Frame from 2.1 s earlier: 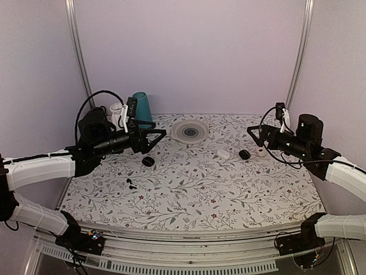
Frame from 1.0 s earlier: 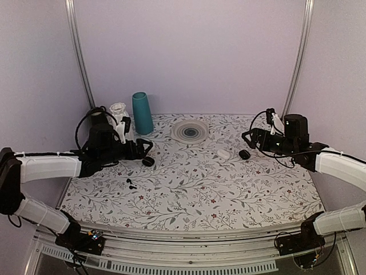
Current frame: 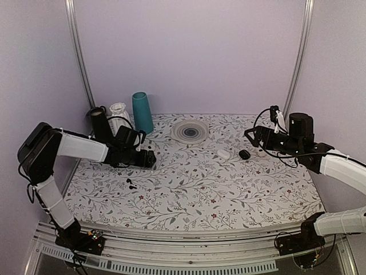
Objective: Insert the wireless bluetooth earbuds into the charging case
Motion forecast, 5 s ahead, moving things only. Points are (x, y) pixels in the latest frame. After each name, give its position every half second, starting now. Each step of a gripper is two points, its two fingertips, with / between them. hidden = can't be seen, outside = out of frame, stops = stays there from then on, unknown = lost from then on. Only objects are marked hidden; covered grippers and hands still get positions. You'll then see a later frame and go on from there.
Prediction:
black charging case: (148, 162) (149, 162) (150, 162) (155, 157) (168, 149) (180, 148) (184, 148) (184, 149) (187, 151) (191, 155) (191, 158)
robot's left gripper: (139, 158)/(155, 160) (141, 160)/(154, 163) (144, 162)/(153, 164) (149, 156)/(157, 159) (164, 151)/(172, 157) (177, 150)/(184, 159) (181, 148)/(187, 158) (181, 147)/(187, 157) (181, 145)/(190, 160) (179, 142)/(180, 153) (185, 149)/(183, 155)
robot's right gripper: (245, 132)/(261, 136) (247, 132)/(262, 136) (247, 134)/(262, 138) (236, 140)/(250, 143) (210, 145)/(224, 149) (190, 144)/(201, 148) (186, 149)/(192, 151) (185, 150)/(187, 151) (188, 155)/(191, 155) (194, 159)/(196, 157) (193, 159)/(195, 157)

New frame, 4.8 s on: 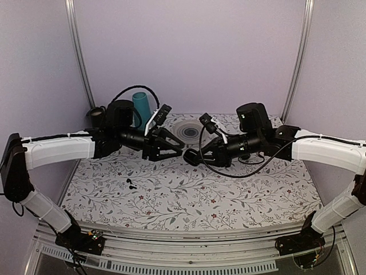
black charging case: (192, 157) (189, 161) (188, 161) (188, 162) (189, 150) (191, 129) (192, 117) (194, 120) (194, 121) (195, 122) (196, 129)
robot's left gripper: (183, 146)/(181, 153) (187, 153)/(186, 158) (189, 156)/(187, 159) (189, 157)/(188, 160) (190, 153)/(190, 155) (188, 120)/(188, 121) (188, 115)/(188, 114) (191, 119)/(190, 118) (191, 120)/(190, 119) (189, 120)/(188, 118) (181, 123)/(180, 128)
robot's right gripper: (195, 159)/(196, 157) (191, 163)/(192, 160) (191, 163)/(192, 160) (191, 163)/(192, 160) (190, 160)/(196, 151) (200, 133)/(208, 131) (198, 126)/(204, 126) (198, 121)/(203, 122) (197, 120)/(200, 120) (194, 120)/(196, 120) (199, 127)/(200, 125)

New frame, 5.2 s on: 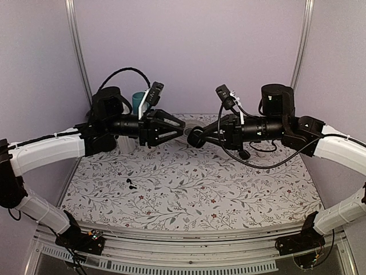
black charging case: (197, 137) (196, 147) (194, 153) (191, 143) (188, 133) (185, 123) (187, 122) (188, 122) stops
robot's left gripper: (184, 125)/(182, 132) (191, 144)/(188, 150) (194, 150)/(192, 154) (194, 151)/(193, 154) (187, 139)/(186, 141) (183, 121)/(182, 122) (186, 122)/(184, 123) stops
robot's right gripper: (201, 136)/(202, 133) (199, 146)/(200, 142) (196, 151)/(197, 148) (196, 151)/(198, 147) (199, 145)/(208, 134) (198, 129)/(207, 123) (193, 126)/(202, 121) (199, 119)/(211, 116) (198, 121)/(208, 119) (195, 123)/(198, 123) (196, 124)/(196, 124)

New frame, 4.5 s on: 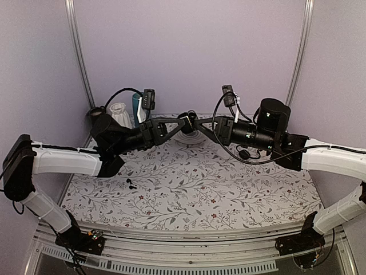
black charging case: (188, 122) (190, 122) (192, 122) (193, 133) (191, 138) (191, 139) (191, 139) (190, 139) stops
robot's left gripper: (185, 122)/(184, 122) (187, 124)/(185, 126) (187, 125)/(187, 133) (188, 138)/(186, 146) (188, 140)/(186, 147) (188, 141)/(186, 148) (188, 143)/(186, 148) (188, 143)/(187, 148) (188, 143)/(187, 147) (188, 143)/(187, 147) (187, 142)/(186, 150)
robot's right gripper: (195, 123)/(198, 123) (196, 123)/(196, 123) (199, 121)/(200, 120) (201, 132)/(201, 130) (197, 134)/(197, 133) (196, 135)/(197, 134) (196, 136)/(197, 134) (196, 135)/(196, 133) stops

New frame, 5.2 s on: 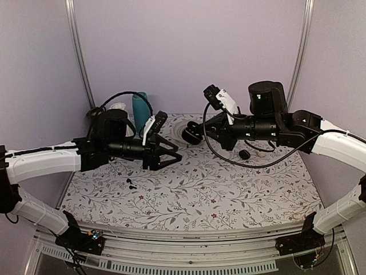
black charging case: (193, 133) (193, 137) (194, 142) (200, 144) (207, 143) (216, 146) (218, 148) (219, 150) (219, 152) (219, 155) (218, 158)
black earbud: (129, 181) (129, 181) (129, 181) (129, 181) (145, 184) (165, 183) (166, 183) (166, 183) (168, 183) (170, 183) (172, 183)
black earbud: (132, 187) (132, 187) (132, 187) (132, 187) (143, 188) hidden (151, 189) stops
robot's left gripper: (178, 149)/(181, 158) (137, 162)/(147, 161) (124, 175)/(132, 171) (128, 175)/(132, 168) (146, 172)/(150, 164) (169, 165)/(173, 157) (149, 156)/(153, 147) (153, 164)/(158, 156) (178, 166)/(183, 159) (164, 160)/(170, 153) (150, 178)/(156, 170)
robot's right gripper: (199, 129)/(200, 128) (200, 133)/(201, 132) (199, 138)/(200, 137) (207, 140)/(207, 139) (214, 139)/(216, 138) (223, 141)/(224, 140) (225, 146)/(226, 144) (225, 145)/(226, 144) (229, 146)/(230, 145) (233, 149)/(234, 148) (225, 155)/(226, 153)

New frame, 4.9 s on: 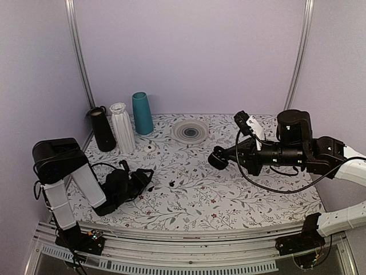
black charging case: (218, 158) (217, 159) (215, 160) (204, 160) (189, 169) (184, 168) (181, 167) (180, 167) (179, 165) (177, 163) (171, 158)
black earbud: (151, 189) (161, 190) (171, 191) stops
robot's left gripper: (147, 179)/(153, 171) (178, 175)/(183, 168) (163, 152)/(168, 148) (169, 148)/(170, 158) (177, 170)/(175, 185) (178, 172)/(175, 184) (179, 171)/(177, 181) (179, 171)/(178, 179) (178, 168)/(177, 176) (177, 167)/(176, 172) (176, 166)/(175, 172)
robot's right gripper: (225, 154)/(226, 153) (228, 153)/(228, 152) (222, 157)/(223, 156) (211, 156)/(212, 155) (193, 165)/(193, 163) (190, 161)/(191, 159) (186, 163)/(187, 161) (185, 162)/(186, 160) (185, 161)/(186, 160) (184, 158)/(185, 157) (183, 158)/(187, 152)

